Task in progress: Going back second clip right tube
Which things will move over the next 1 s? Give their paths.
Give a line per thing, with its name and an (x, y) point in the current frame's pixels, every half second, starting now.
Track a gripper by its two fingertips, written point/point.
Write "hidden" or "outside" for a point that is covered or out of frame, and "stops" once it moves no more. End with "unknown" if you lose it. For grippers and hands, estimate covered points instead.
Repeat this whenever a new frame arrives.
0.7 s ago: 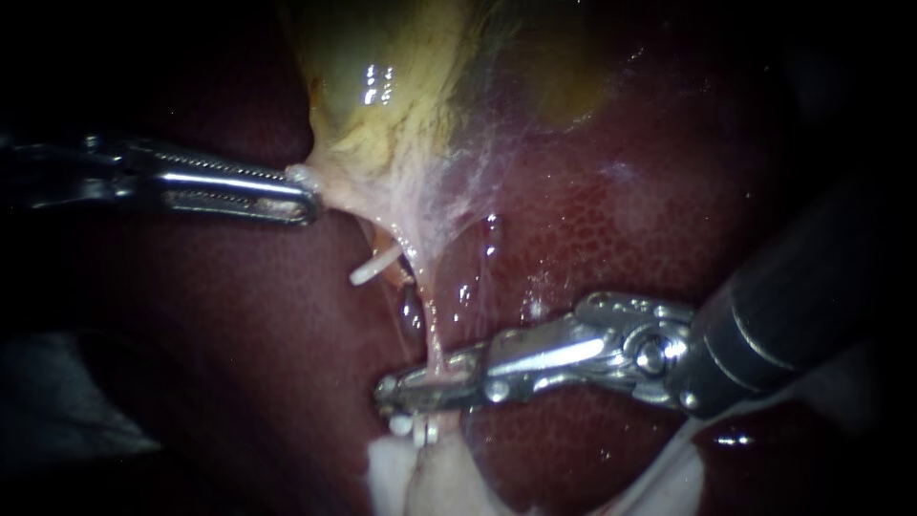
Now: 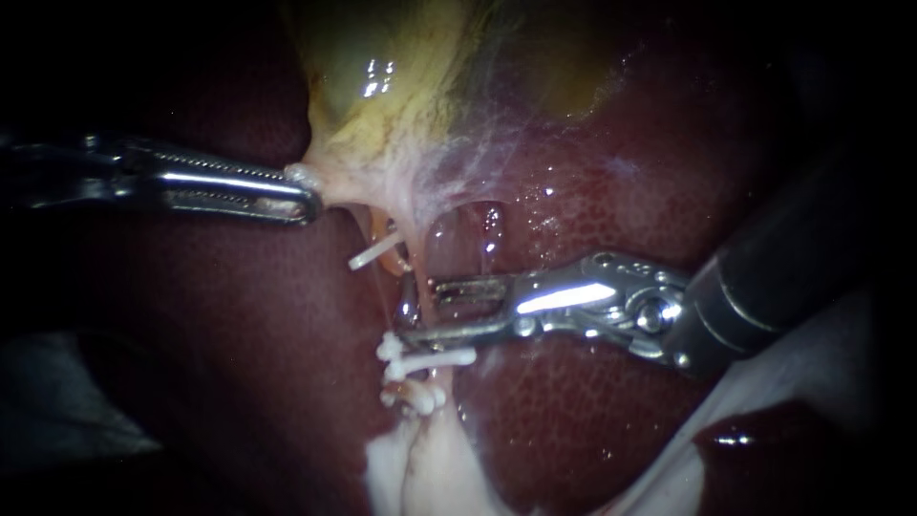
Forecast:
right gripper: (430, 288)/(398, 340) (494, 270)/(474, 335) (569, 248)/(562, 335)

